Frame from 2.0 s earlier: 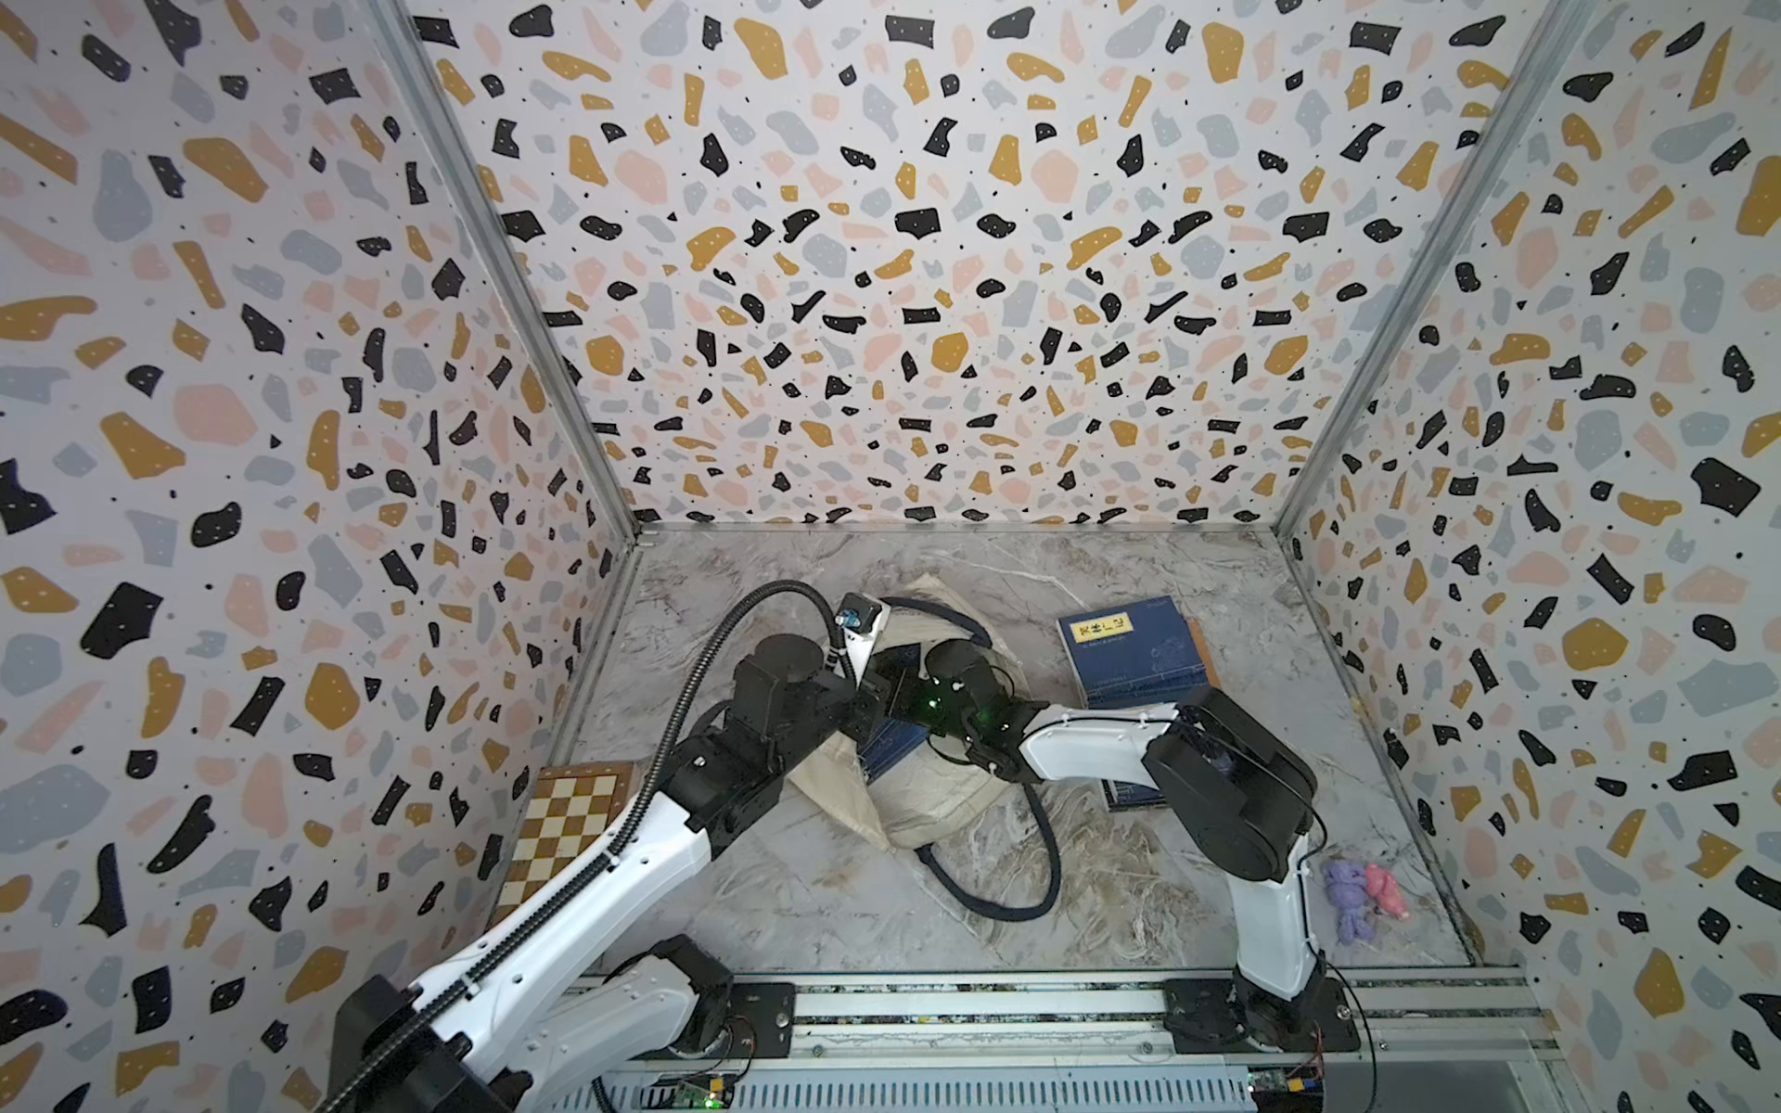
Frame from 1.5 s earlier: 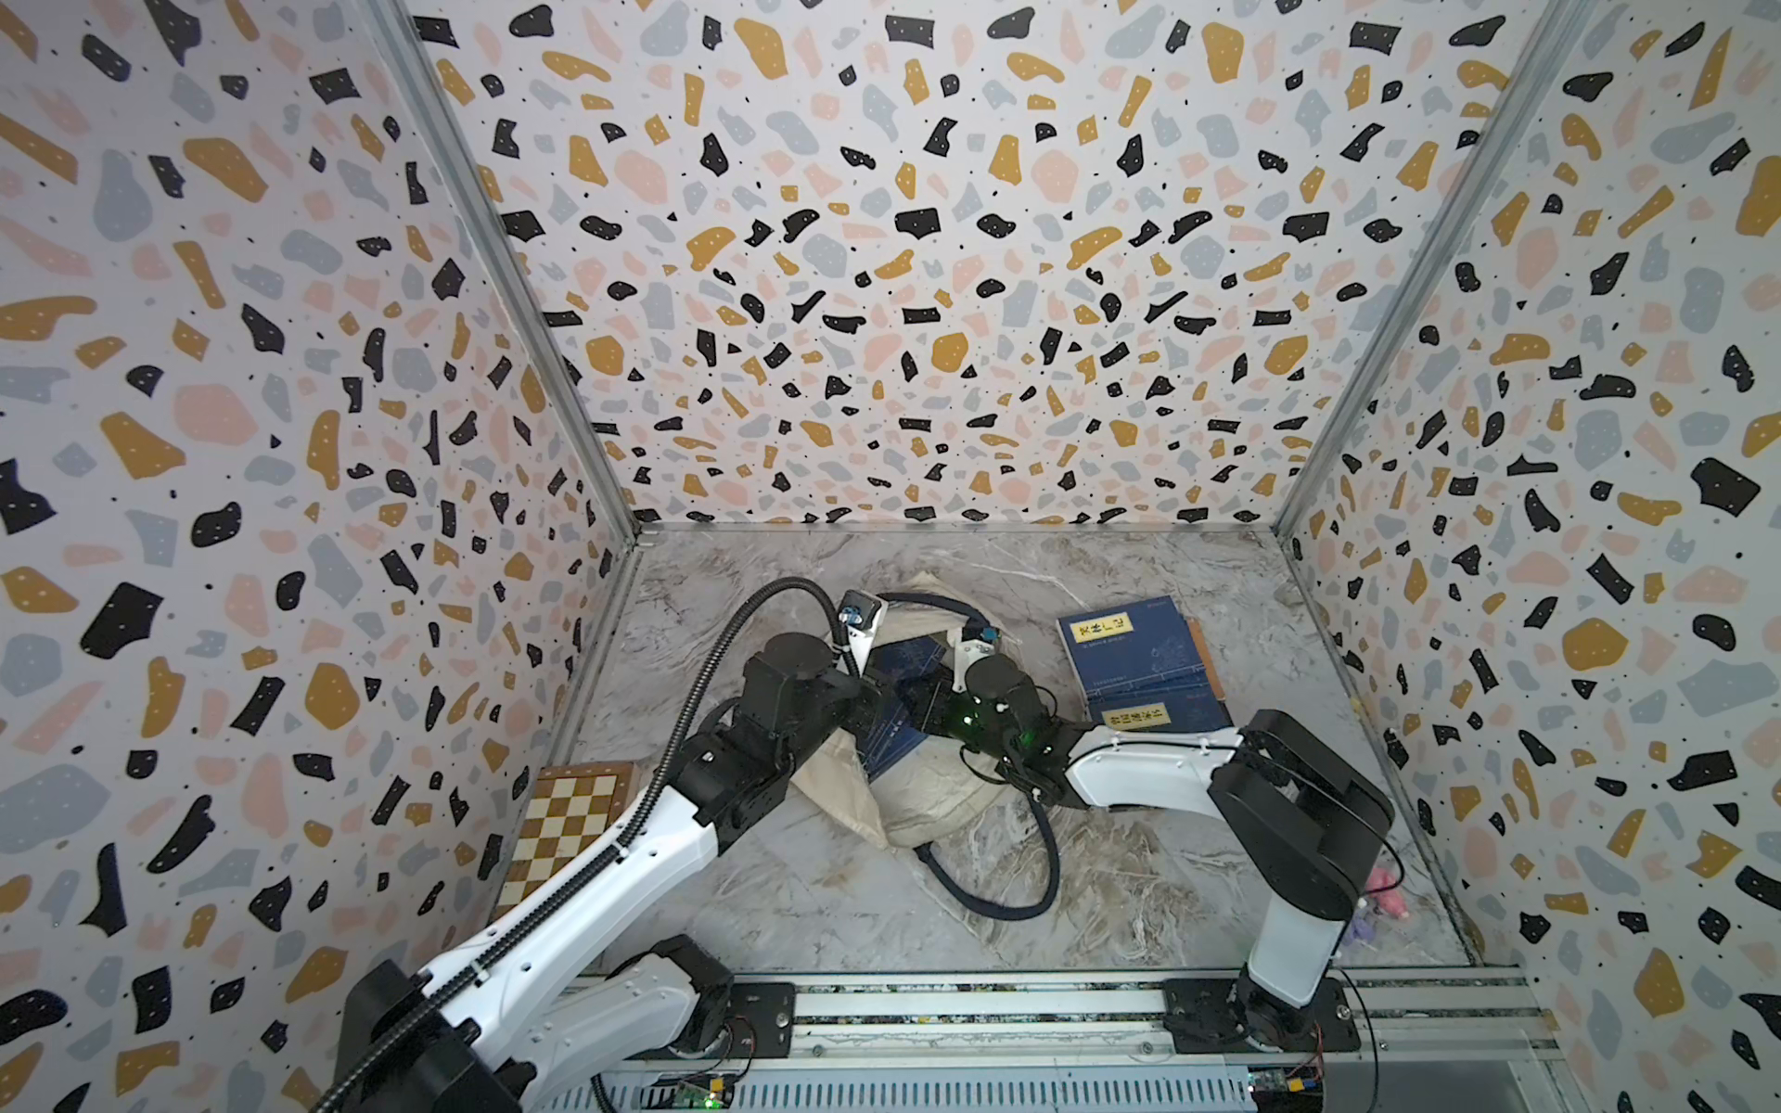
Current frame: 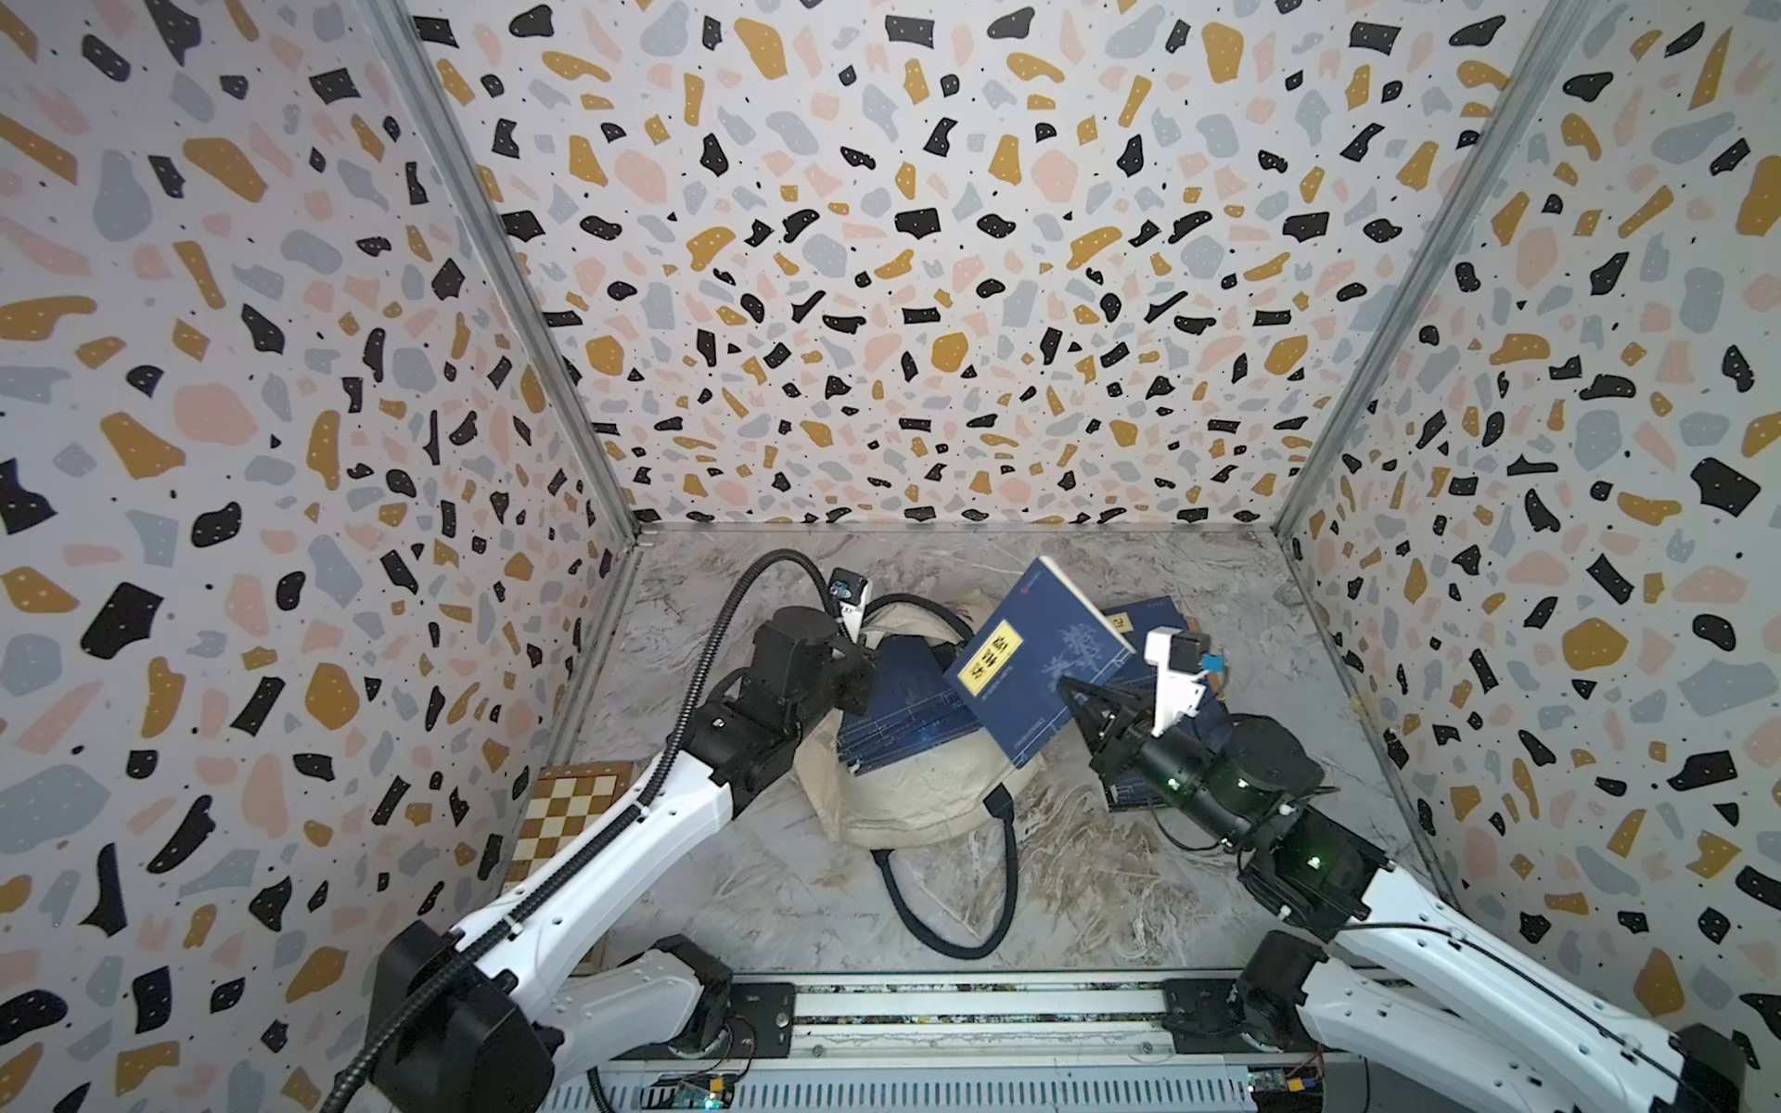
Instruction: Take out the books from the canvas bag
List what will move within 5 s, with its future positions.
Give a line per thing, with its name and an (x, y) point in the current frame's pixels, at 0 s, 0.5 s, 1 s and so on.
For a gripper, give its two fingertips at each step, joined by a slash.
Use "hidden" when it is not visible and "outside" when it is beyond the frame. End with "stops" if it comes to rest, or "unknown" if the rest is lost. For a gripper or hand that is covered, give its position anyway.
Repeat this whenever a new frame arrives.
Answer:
blue book with yellow label: (1041, 659) (1140, 705) (1172, 732) stops
robot's right gripper: (1060, 682)/(1065, 680) (1191, 698)/(1195, 701) (1185, 734)/(1188, 739) (1190, 744)/(1193, 750) (1191, 745)/(1200, 765) (1182, 748)/(1198, 778) (1178, 757)/(1198, 792) (1060, 760)/(1095, 774) (929, 802)/(978, 802) (873, 769)/(922, 779) (877, 718)/(917, 734)

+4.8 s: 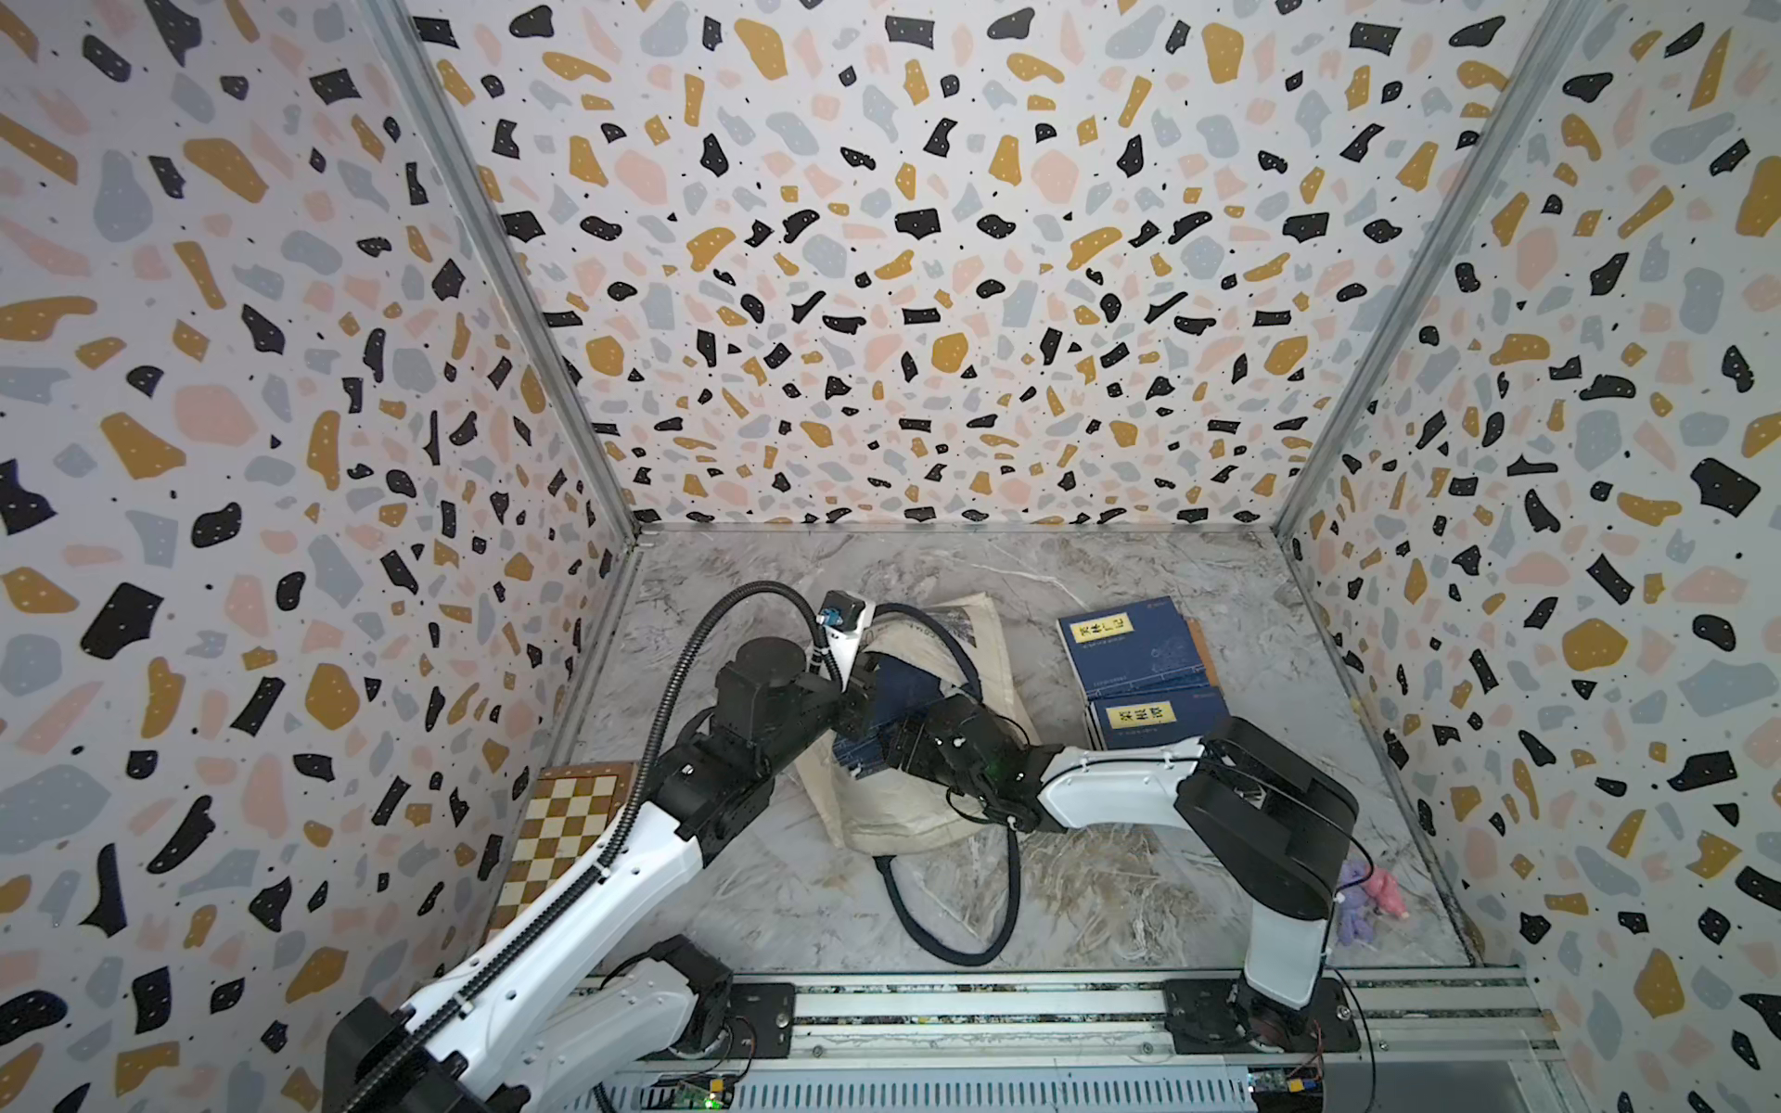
robot's right gripper: (877, 733)/(921, 749) (873, 708)/(907, 724) (886, 717)/(912, 742) (884, 709)/(899, 721) (872, 673)/(886, 682) (885, 708)/(907, 721) (887, 733)/(910, 749) (884, 750)/(908, 769) (883, 740)/(900, 755) (887, 722)/(900, 731) (872, 696)/(890, 708)

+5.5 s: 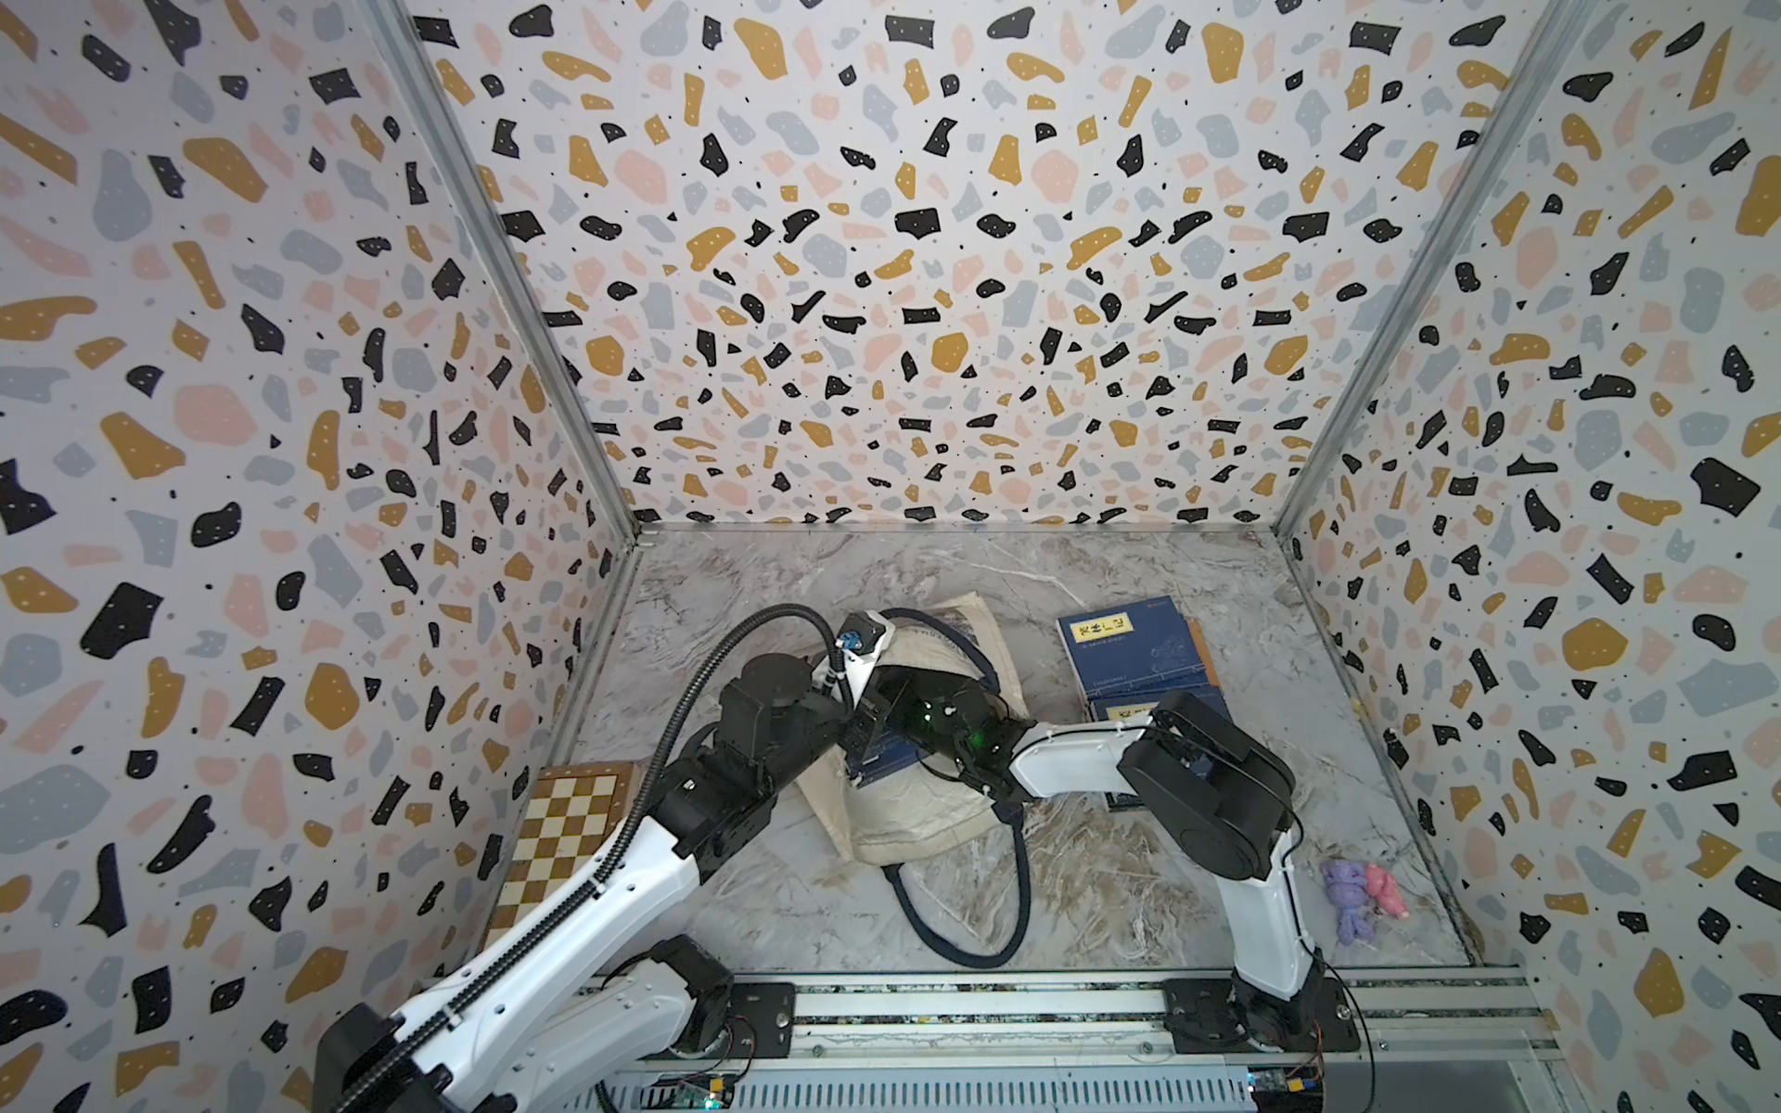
cream canvas bag with dark handles: (907, 737) (917, 733) (926, 728) (935, 723) (925, 701) stops
blue book with yellow label: (888, 723) (908, 722) (928, 720) (949, 718) (1002, 687) (1129, 670) (1189, 714) (1176, 733) stops
robot's left gripper: (891, 666)/(892, 667) (885, 649)/(887, 650) (884, 639)/(886, 640) (875, 629)/(877, 630) (855, 629)/(857, 630) stops
robot's right gripper: (869, 690)/(872, 692) (874, 702)/(879, 702) (911, 741)/(917, 740) (954, 722)/(958, 719) (983, 709)/(987, 706) (1148, 664)/(1153, 665) (1185, 721)/(1188, 725) (1178, 736)/(1181, 741) (1178, 740)/(1183, 749) (1174, 722)/(1191, 751) (1171, 743)/(1192, 777)

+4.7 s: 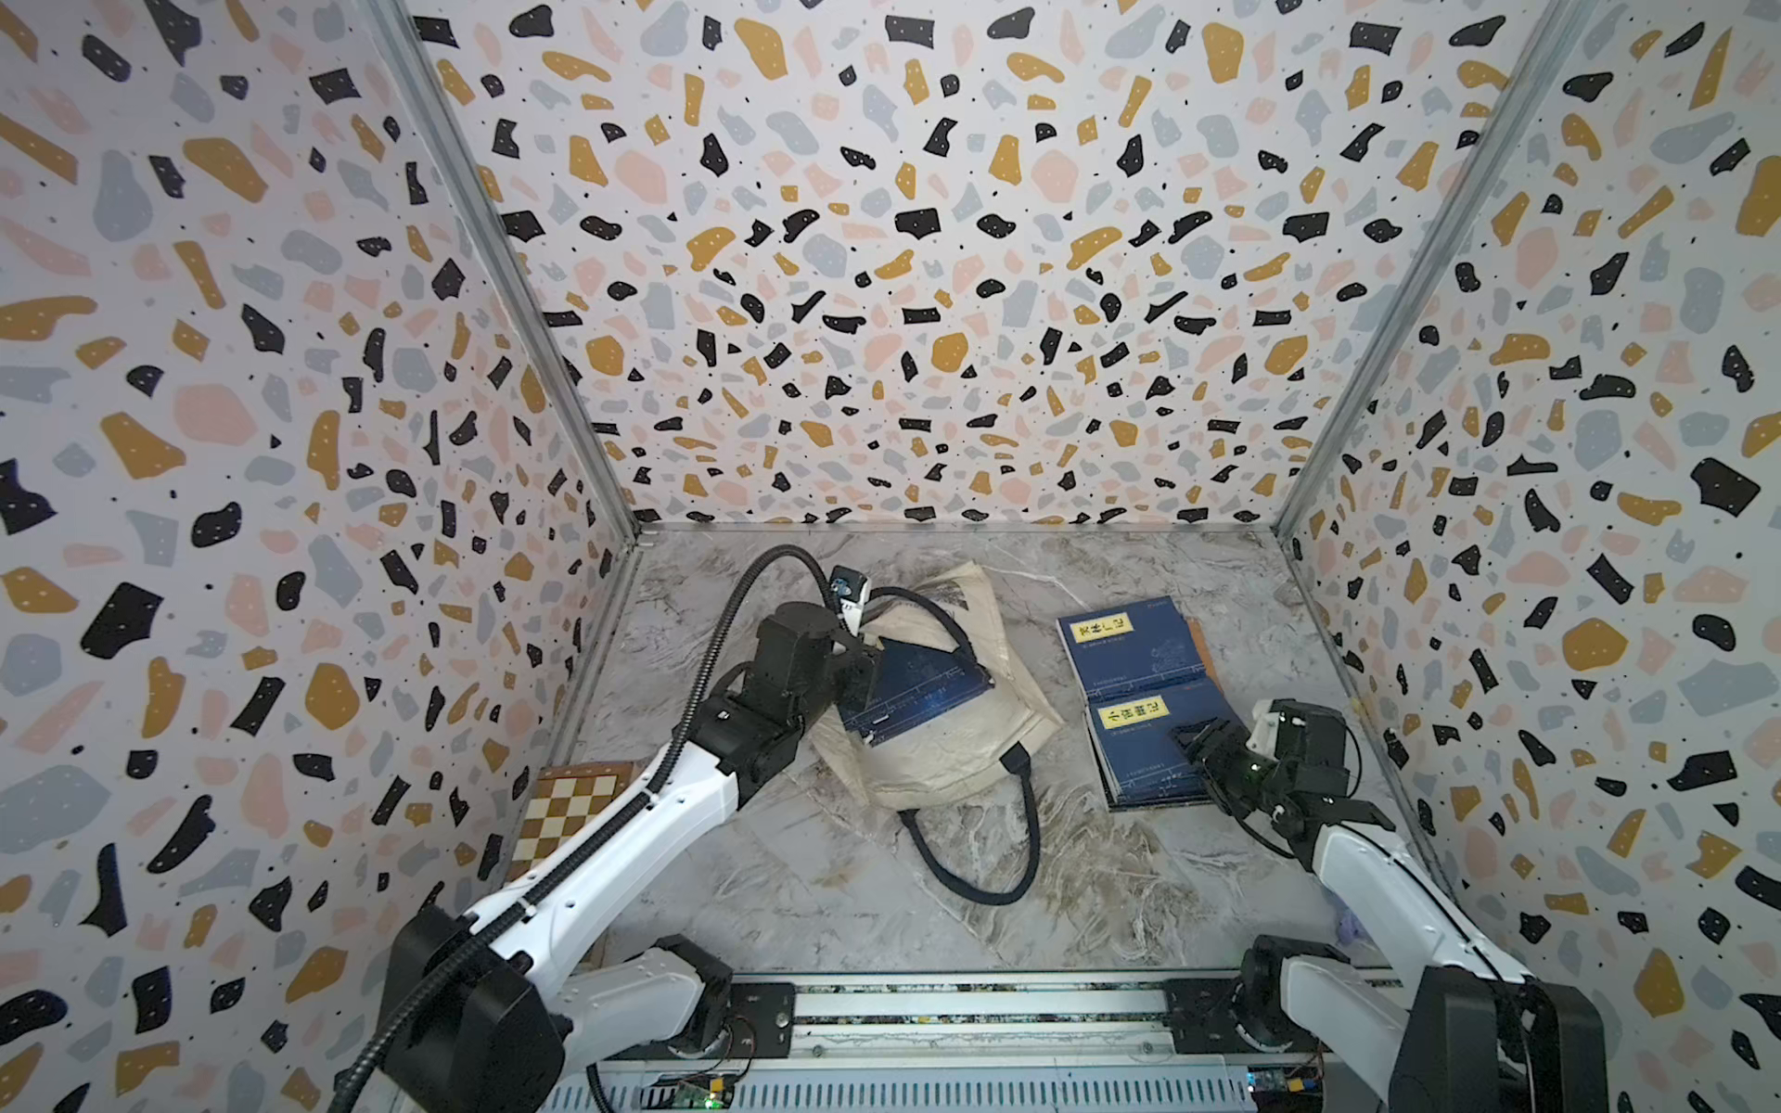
robot's right gripper: (1171, 732)/(1191, 764) (1178, 748)/(1200, 782) (1130, 723)/(1156, 743) (1001, 766)/(1036, 769) (927, 766)/(963, 764) (904, 767)/(938, 763) (883, 779)/(919, 774) (872, 739)/(907, 743) (881, 731)/(913, 740) stops

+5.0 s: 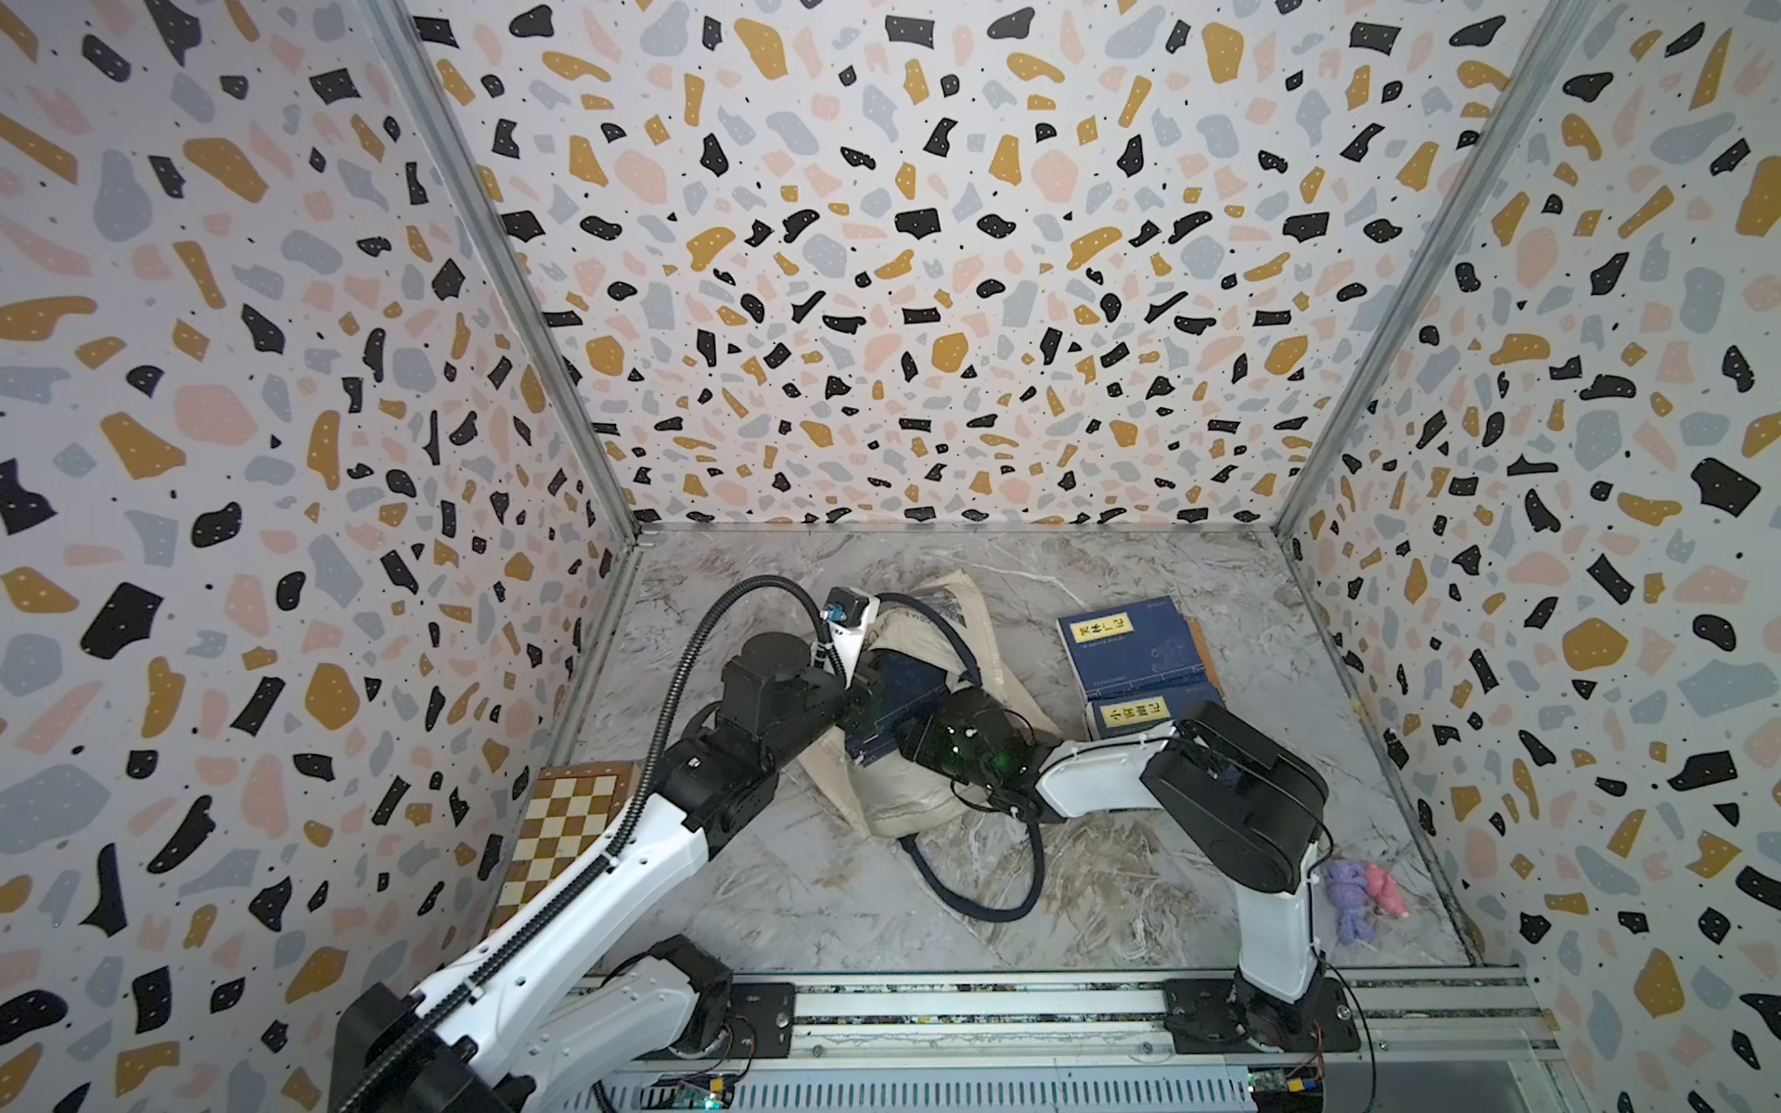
blue book with yellow label: (890, 704) (888, 709) (886, 712) (885, 715) (889, 711) (903, 730) (922, 750) (932, 734) (951, 707) (1026, 684) (1100, 661)
robot's right gripper: (893, 724)/(916, 735) (894, 712)/(912, 723) (886, 692)/(901, 701) (870, 671)/(879, 675) (885, 687)/(890, 688) (907, 720)/(912, 719) (932, 756)/(937, 754) (939, 715)/(944, 712) (961, 708)/(965, 705) (1140, 640)/(1144, 641) (1154, 644)/(1157, 648)

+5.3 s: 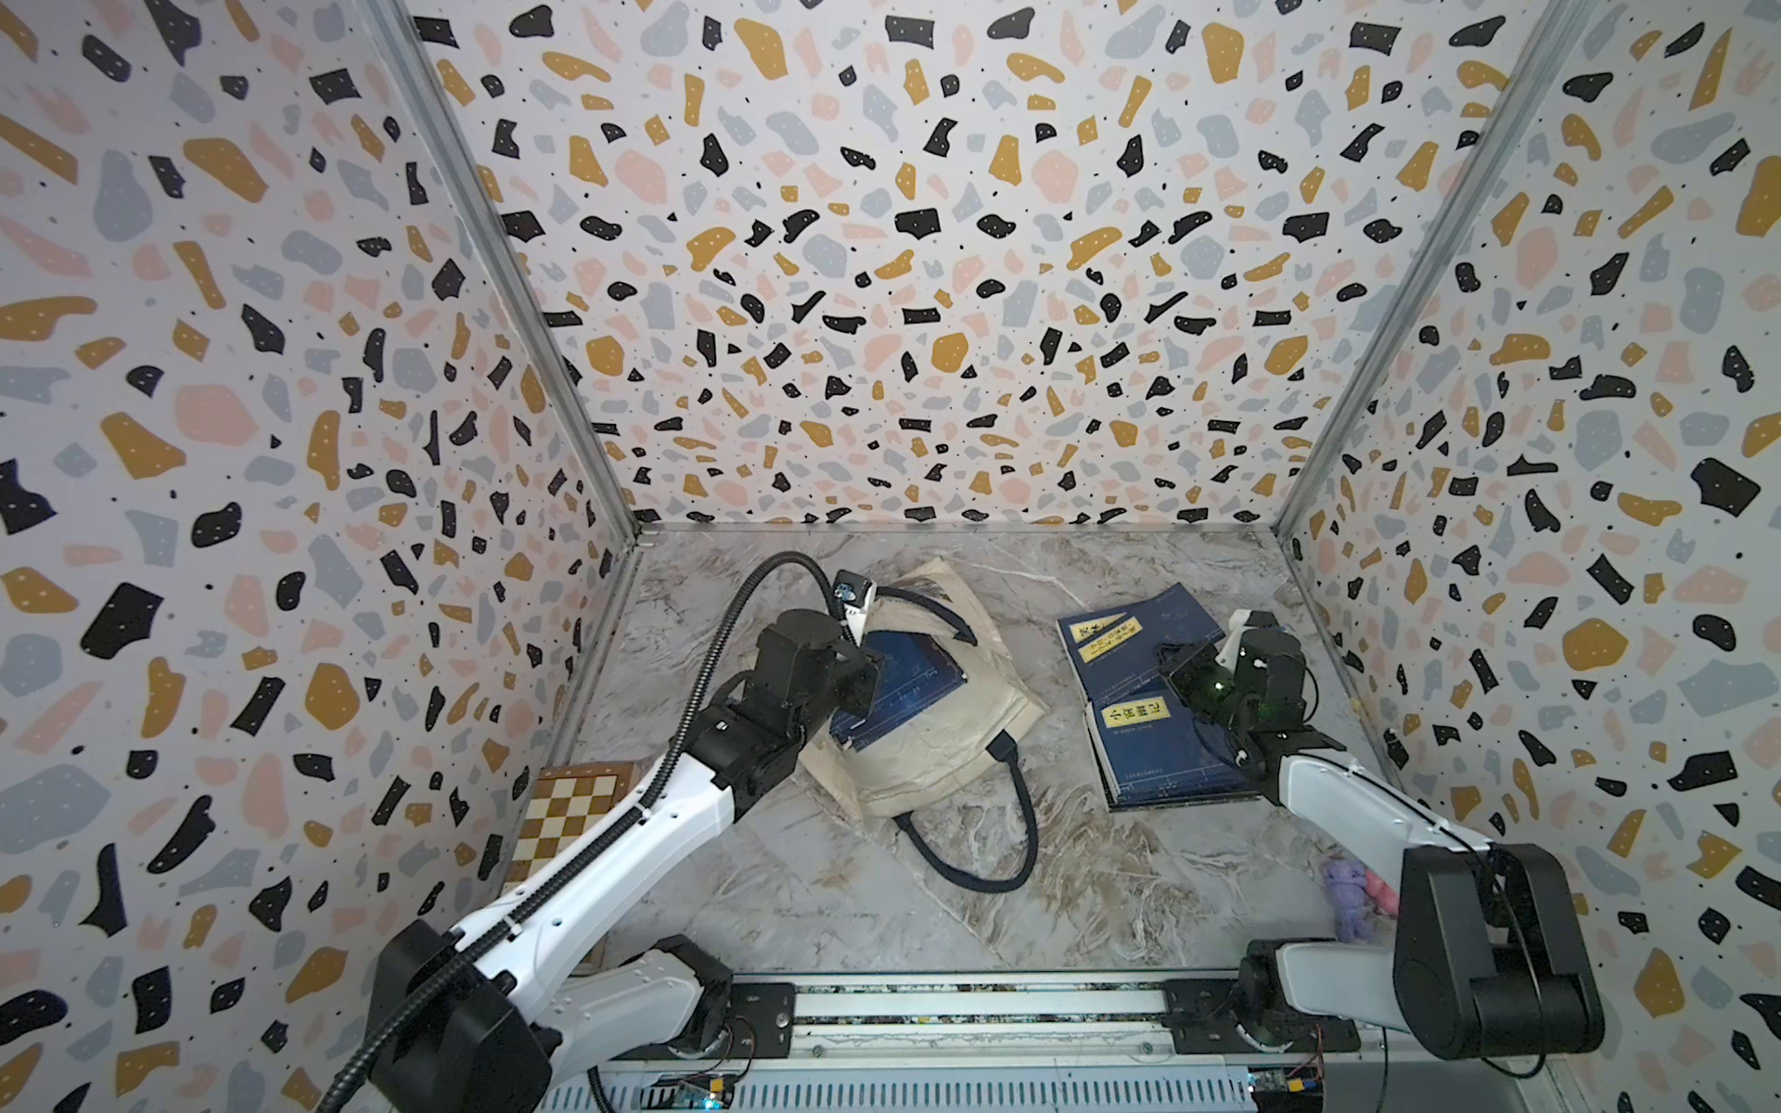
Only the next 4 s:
robot's right gripper: (1157, 647)/(1159, 651) (1155, 638)/(1157, 643) (1148, 640)/(1151, 644) (1142, 646)/(1153, 664) (1157, 642)/(1170, 663) (1122, 650)/(1139, 669) (997, 750)/(1019, 755) (939, 792)/(963, 793) (909, 773)/(934, 775)

